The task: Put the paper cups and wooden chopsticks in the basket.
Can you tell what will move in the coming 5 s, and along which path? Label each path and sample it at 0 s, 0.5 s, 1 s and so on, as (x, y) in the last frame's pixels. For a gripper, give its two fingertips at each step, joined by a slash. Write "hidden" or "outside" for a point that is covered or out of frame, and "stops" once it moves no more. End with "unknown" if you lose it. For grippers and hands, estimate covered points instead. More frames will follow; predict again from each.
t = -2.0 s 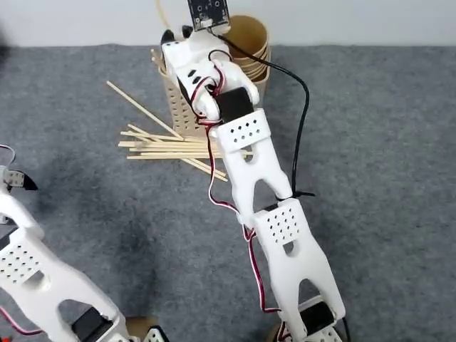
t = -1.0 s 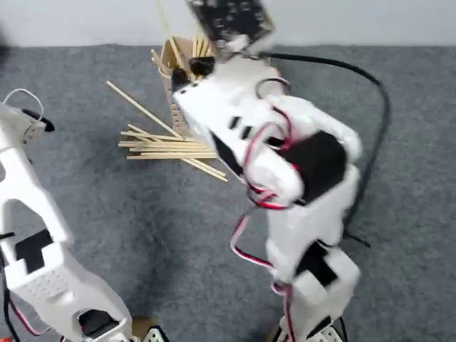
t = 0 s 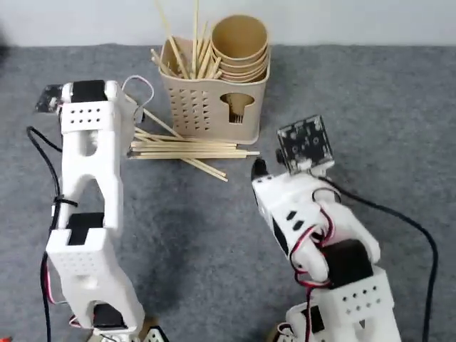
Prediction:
wooden chopstick: (177, 145) (177, 145) (177, 145) (177, 145) (177, 145) (178, 156) (180, 167) (180, 173) stops
wooden chopstick: (200, 153) (200, 153) (200, 153) (200, 153) (200, 153) (201, 162) (202, 171) (202, 178) stops
wooden chopstick: (177, 147) (177, 147) (177, 147) (177, 147) (177, 147) (178, 159) (179, 170) (179, 176) (178, 179) stops
wooden chopstick: (188, 150) (188, 150) (188, 150) (188, 150) (188, 150) (188, 162) (189, 173) (189, 180) (190, 183) stops
wooden chopstick: (187, 157) (187, 157) (187, 157) (187, 157) (187, 157) (187, 166) (187, 175) (187, 181) (187, 184) (187, 186) (187, 189)
left gripper: (125, 134)/(123, 157) (135, 143)/(133, 165) (138, 145)/(137, 164) (141, 148)/(140, 167) (141, 148)/(140, 167) (140, 155)/(139, 168) (139, 161)/(138, 170) (137, 164)/(136, 172) (137, 169)/(137, 176) (137, 169)/(136, 179) (136, 165)/(135, 182)
right gripper: (259, 158)/(278, 151) (261, 175)/(279, 169) (261, 185)/(279, 180) (258, 200)/(276, 195) (242, 207)/(259, 202) stops

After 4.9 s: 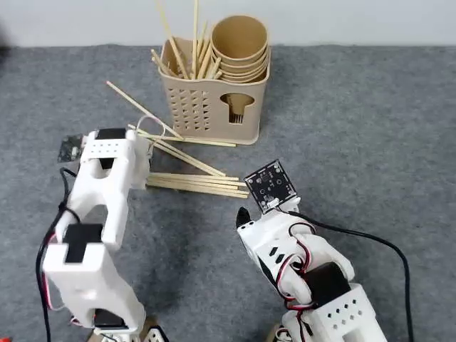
wooden chopstick: (180, 176) (180, 176) (180, 176) (180, 178) (180, 180) (180, 180) (177, 172) (152, 118) (110, 24) (173, 18) (174, 37)
left gripper: (135, 165)/(134, 182) (140, 164)/(138, 182) (142, 167)/(140, 183) (146, 173)/(144, 185) (148, 176)/(147, 184) (148, 176)/(147, 181) (142, 161)/(140, 166) (129, 100)/(126, 104) (74, 0)/(66, 0) (157, 1)/(147, 2) (170, 7)/(160, 11)

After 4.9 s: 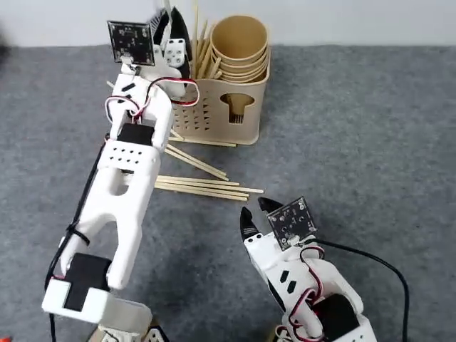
wooden chopstick: (173, 34) (178, 50) (181, 63) stops
wooden chopstick: (202, 185) (202, 185) (202, 185) (202, 185) (202, 185) (202, 185) (202, 185) (201, 188) (199, 193) (193, 198) (175, 173)
wooden chopstick: (179, 179) (179, 179) (179, 179) (179, 179) (179, 179) (179, 179) (179, 179) (177, 186) (175, 194) (173, 197) (172, 197)
wooden chopstick: (189, 187) (189, 187) (189, 187) (189, 187) (189, 187) (189, 187) (189, 187) (188, 192) (186, 197) (184, 201) (183, 202)
wooden chopstick: (186, 190) (186, 190) (186, 190) (186, 190) (186, 190) (186, 190) (186, 190) (185, 195) (184, 200) (176, 204) (166, 208)
left gripper: (174, 6)/(165, 9) (153, 11)/(137, 20) (138, 38)/(117, 57) (140, 140)/(127, 174) (138, 164)/(133, 187) (152, 167)/(147, 188) (167, 169)/(161, 189) (165, 176)/(161, 192) (160, 184)/(156, 195) (149, 183)/(146, 190) (129, 147)/(127, 152)
right gripper: (244, 207)/(259, 197) (244, 207)/(259, 197) (244, 207)/(259, 198) (244, 210)/(258, 201) (243, 213)/(258, 205) stops

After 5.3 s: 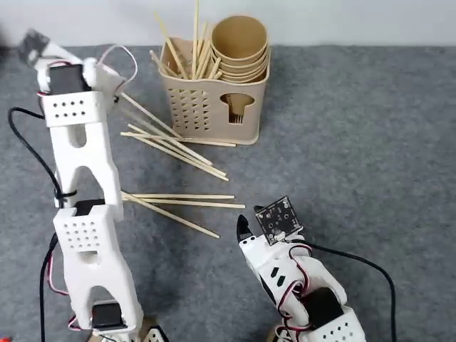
wooden chopstick: (158, 131) (127, 56) (119, 20) (172, 37) (185, 44) (192, 53) (199, 62) stops
left gripper: (114, 100)/(111, 105) (87, 26)/(83, 29) (77, 0)/(72, 0) (151, 0)/(144, 0) (182, 0)/(172, 0) (134, 23)/(122, 32) (87, 47)/(71, 65) (102, 108)/(90, 132) (128, 168)/(121, 194) (134, 180)/(129, 205) (138, 189)/(134, 210)

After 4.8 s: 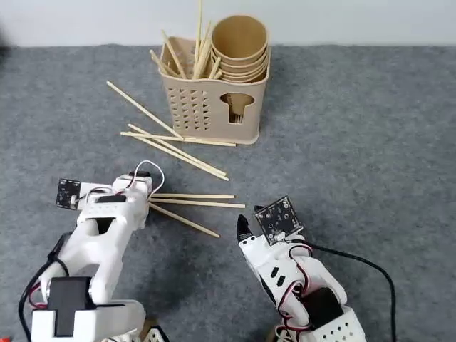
wooden chopstick: (183, 202) (183, 202) (182, 208) (158, 128) (136, 42) (148, 17) (166, 33) (165, 42) (160, 47) (155, 51) (155, 51)
wooden chopstick: (164, 212) (164, 212) (165, 207) (134, 118) (130, 91) (152, 102) (165, 118) (163, 118) stops
left gripper: (138, 188)/(134, 211) (137, 190)/(133, 209) (135, 192)/(133, 199) (111, 92)/(107, 95) (85, 26)/(77, 27) (117, 0)/(107, 0) (158, 0)/(148, 0) (144, 0)/(129, 0) (106, 0)/(82, 0) (68, 0)/(36, 0) (85, 115)/(67, 146)
right gripper: (241, 214)/(255, 207) (241, 214)/(255, 207) (241, 214)/(255, 207) (241, 214)/(255, 207) (241, 214)/(255, 207) (240, 211)/(254, 203) (239, 209)/(253, 200) (239, 208)/(253, 199) (239, 207)/(253, 198) (239, 205)/(253, 197) (234, 170)/(250, 161)

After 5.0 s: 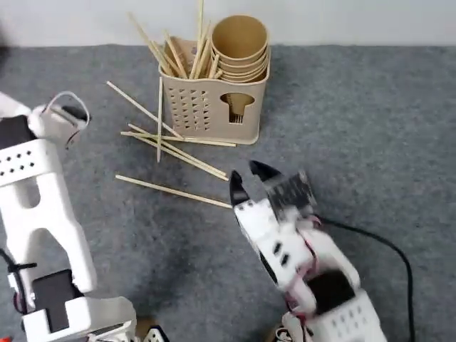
wooden chopstick: (175, 192) (175, 192) (175, 192) (175, 192) (175, 192) (174, 194) (173, 198) stops
wooden chopstick: (160, 119) (160, 119) (160, 119) (160, 119) (160, 119) (163, 123) (167, 129) hidden hidden (170, 133) (170, 133)
wooden chopstick: (177, 150) (177, 150) hidden hidden hidden hidden hidden (100, 140) (67, 56) hidden hidden
wooden chopstick: (179, 156) (179, 156) hidden hidden hidden hidden hidden (100, 145) (66, 61) hidden hidden
left gripper: (85, 115)/(67, 146) (40, 182)/(25, 214) (31, 197)/(17, 225) (33, 207)/(19, 233) (38, 212)/(22, 236) stops
right gripper: (234, 170)/(250, 161) (202, 161)/(215, 150) (189, 162)/(198, 147) (186, 165)/(193, 149) (188, 165)/(193, 153) (174, 169)/(177, 161) (150, 179)/(152, 172) (121, 151)/(123, 145) (86, 79)/(91, 74) (131, 13)/(139, 12) (160, 1)/(169, 0)

